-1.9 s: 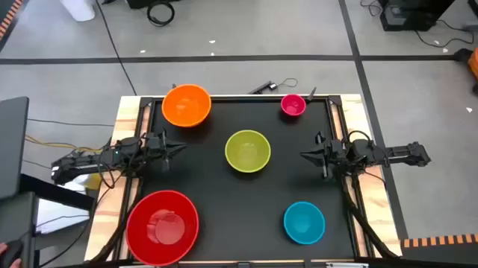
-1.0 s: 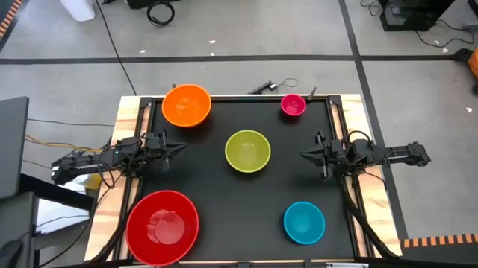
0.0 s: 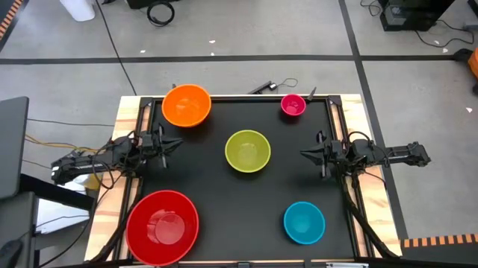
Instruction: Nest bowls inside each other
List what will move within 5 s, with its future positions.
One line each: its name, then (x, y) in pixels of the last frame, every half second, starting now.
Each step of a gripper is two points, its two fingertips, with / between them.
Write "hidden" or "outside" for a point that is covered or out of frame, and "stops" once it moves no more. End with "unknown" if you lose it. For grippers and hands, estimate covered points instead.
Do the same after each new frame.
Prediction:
red bowl: (162, 227) (162, 227) (162, 227) (162, 227) (162, 227) (162, 227) (164, 224) (171, 207) stops
left gripper: (183, 138)/(183, 141) (183, 138)/(183, 140) (187, 140)/(187, 142) (191, 152)/(190, 156) (185, 170)/(181, 175) (176, 188)/(168, 194) (171, 199)/(160, 206) (185, 178)/(174, 188) (192, 151)/(186, 164) (201, 123)/(200, 133) (191, 116)/(194, 124)
right gripper: (300, 150)/(300, 153) (303, 138)/(303, 140) (297, 133)/(297, 135) (281, 118)/(278, 125) (272, 124)/(269, 132) (265, 137)/(262, 144) (259, 146)/(257, 154) stops

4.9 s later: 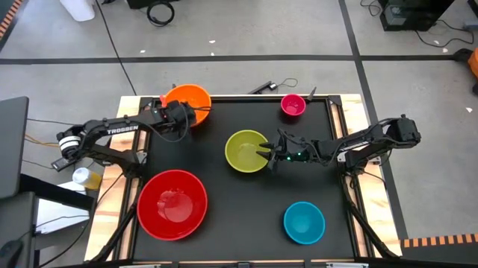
orange bowl: (187, 106) (184, 102) (173, 103) (171, 171) (173, 196) stops
green bowl: (247, 151) (247, 151) (247, 151) (247, 151) (247, 151) (247, 151) (247, 151) (247, 151) (247, 151) (247, 151) (212, 172)
left gripper: (191, 116)/(195, 125) (188, 117)/(190, 121) (178, 121)/(178, 126) (155, 191)/(152, 195) (155, 218)/(152, 222) (176, 206)/(169, 214) (197, 193)/(185, 206) (213, 155)/(208, 169) (225, 136)/(223, 147) (235, 135)/(232, 139) (203, 152)/(201, 156)
right gripper: (258, 144)/(256, 152) (258, 144)/(256, 152) (258, 145)/(256, 153) (259, 146)/(257, 153) (260, 151)/(258, 158) (271, 154)/(269, 163) (282, 157)/(281, 168) (278, 153)/(278, 164) (276, 154)/(277, 164) (278, 158)/(279, 168) (279, 161)/(281, 171)

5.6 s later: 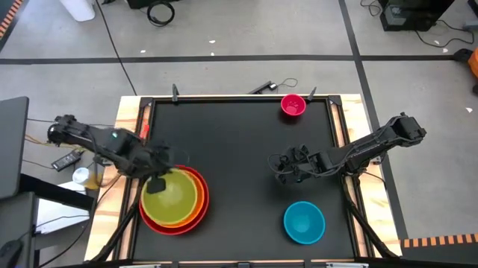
blue bowl: (304, 223) (304, 223) (304, 223) (304, 223) (304, 221) (305, 218) (306, 217) (307, 218) (306, 210) (305, 210) (293, 211)
left gripper: (165, 172)/(164, 176) (172, 165)/(167, 176) (181, 162)/(173, 178) (199, 171)/(190, 188) (210, 178)/(200, 194) (209, 179)/(201, 195) (209, 179)/(201, 195) (209, 179)/(201, 195) (209, 178)/(201, 195) (210, 176)/(202, 193) (206, 176)/(197, 192)
right gripper: (280, 164)/(283, 174) (282, 162)/(285, 173) (285, 163)/(288, 173) (293, 173)/(298, 182) (299, 187)/(306, 195) (302, 206)/(312, 214) (305, 202)/(311, 209) (306, 200)/(310, 204) (304, 198)/(312, 205) (308, 194)/(314, 200) (296, 194)/(299, 198)

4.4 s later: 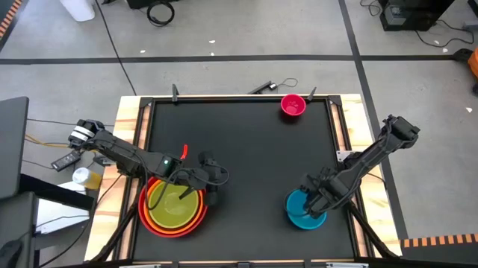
blue bowl: (306, 209) (302, 214) (254, 199) (211, 193) (183, 200) (175, 203) stops
small pink bowl: (293, 105) (293, 105) (293, 105) (293, 105) (293, 105) (293, 105) (293, 105) (285, 110) (267, 121) (248, 132) (222, 156)
left gripper: (210, 176)/(202, 193) (210, 176)/(202, 193) (190, 172)/(181, 188) (177, 170)/(166, 185) (177, 171)/(167, 186) (182, 177)/(170, 191) (188, 179)/(176, 194) (191, 180)/(179, 194) (188, 178)/(176, 192) (186, 176)/(174, 190) (184, 171)/(174, 185)
right gripper: (309, 194)/(315, 199) (305, 197)/(308, 201) (260, 181)/(262, 184) (216, 173)/(218, 176) (193, 172)/(195, 177) (220, 148)/(221, 160) (262, 115)/(260, 127) (281, 102)/(278, 112) (265, 118)/(263, 126) (249, 134)/(249, 140) (226, 160)/(227, 165)

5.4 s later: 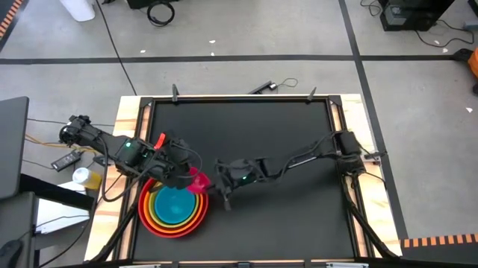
small pink bowl: (198, 181) (181, 202) stops
left gripper: (184, 165)/(176, 180) (184, 167)/(174, 182) (185, 178)/(173, 192) (194, 179)/(183, 193) (210, 159)/(206, 172) (208, 149)/(208, 160) (192, 150)/(192, 160) (189, 144)/(190, 153) (181, 141)/(182, 149) (180, 143)/(181, 151) (184, 147)/(184, 155)
right gripper: (205, 187)/(206, 191) (189, 203)/(192, 207) (208, 183)/(213, 197) (243, 169)/(246, 183) (262, 164)/(264, 178) (281, 161)/(282, 173) (295, 157)/(296, 167) (299, 150)/(299, 160) (302, 152)/(303, 162) stops

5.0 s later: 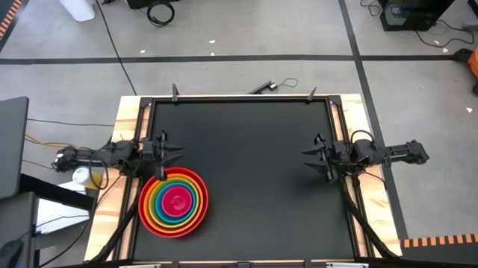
right gripper: (301, 153)/(302, 163) (300, 152)/(301, 159) (300, 151)/(300, 156) (299, 150)/(299, 152) (299, 153)/(299, 155) stops

